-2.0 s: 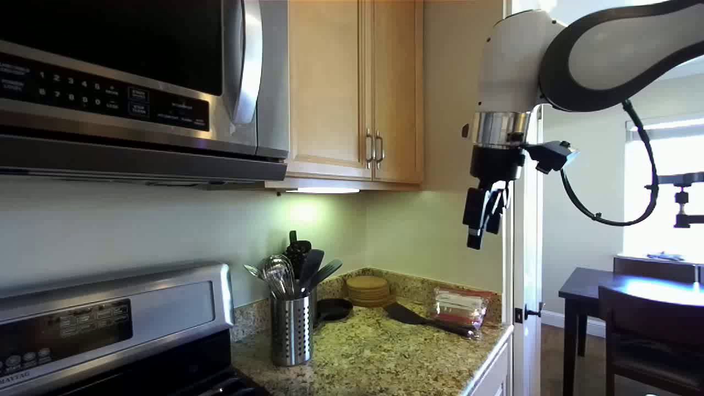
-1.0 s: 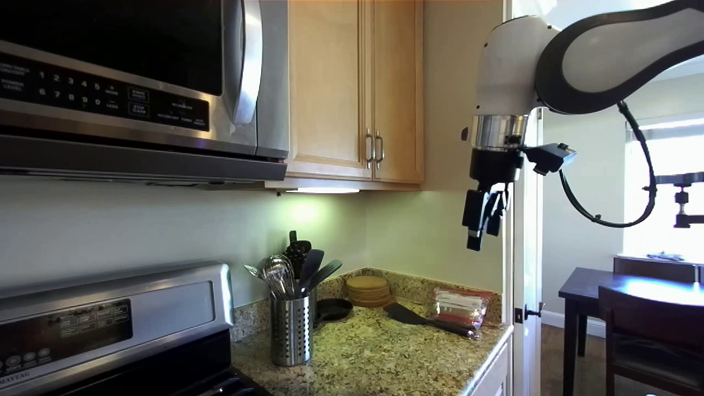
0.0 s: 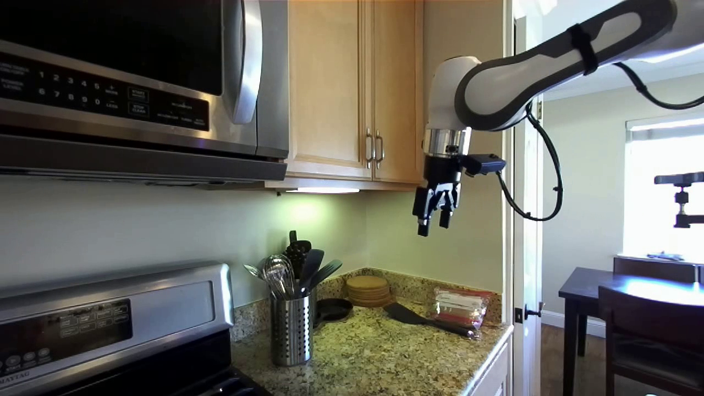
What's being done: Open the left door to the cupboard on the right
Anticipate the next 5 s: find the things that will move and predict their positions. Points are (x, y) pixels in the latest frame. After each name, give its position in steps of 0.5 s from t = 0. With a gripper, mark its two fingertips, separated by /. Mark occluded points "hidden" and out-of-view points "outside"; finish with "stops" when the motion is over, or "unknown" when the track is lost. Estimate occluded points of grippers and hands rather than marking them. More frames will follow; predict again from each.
gripper: (444, 226)/(424, 234) (435, 210)/(414, 215) (433, 209)/(411, 214) (406, 195)/(383, 197) (401, 171)/(378, 173) (399, 146)/(376, 146) (382, 154)/(360, 151) (375, 154)/(360, 152) (373, 148)/(368, 147) (373, 148)/(370, 148) (378, 146)/(374, 146)

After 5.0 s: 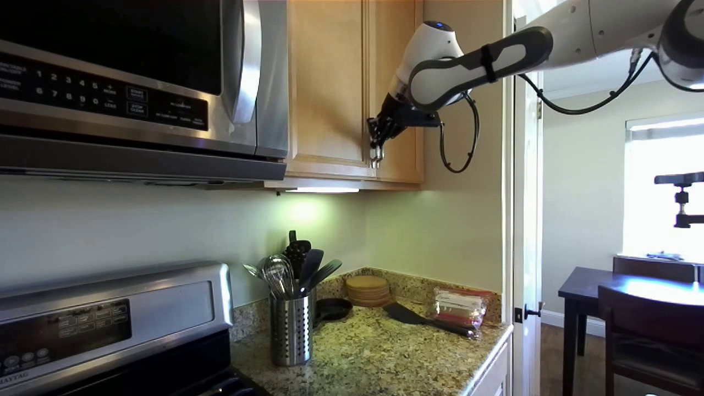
wooden cupboard door: (331, 88) (337, 88) (346, 88) (356, 87) stops
gripper: (378, 146)/(374, 146) (389, 144)/(385, 144) (403, 139)/(398, 139) (418, 129)/(413, 130) (412, 117)/(398, 116) (415, 118)/(398, 117) (427, 133)/(423, 126) (452, 152)/(450, 146) (473, 167)/(466, 170) (458, 171)/(446, 175) (435, 162)/(421, 164)

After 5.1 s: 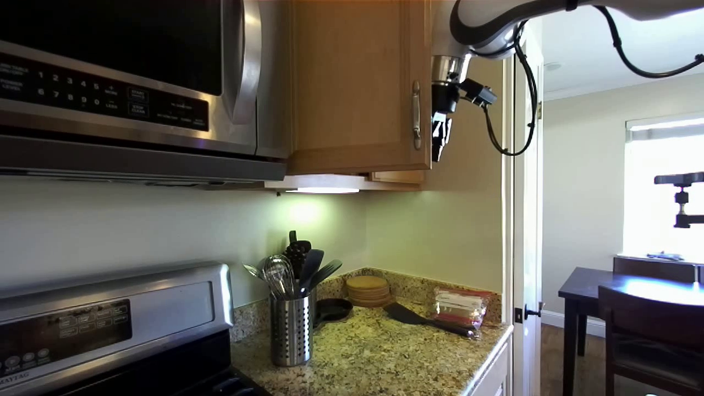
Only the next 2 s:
wooden cupboard door: (359, 86) (358, 86) (352, 85) (338, 83) (330, 82)
gripper: (433, 161)/(419, 163) (422, 150)/(408, 150) (406, 143)/(395, 139) (398, 143)/(389, 139) (428, 183)/(415, 187)

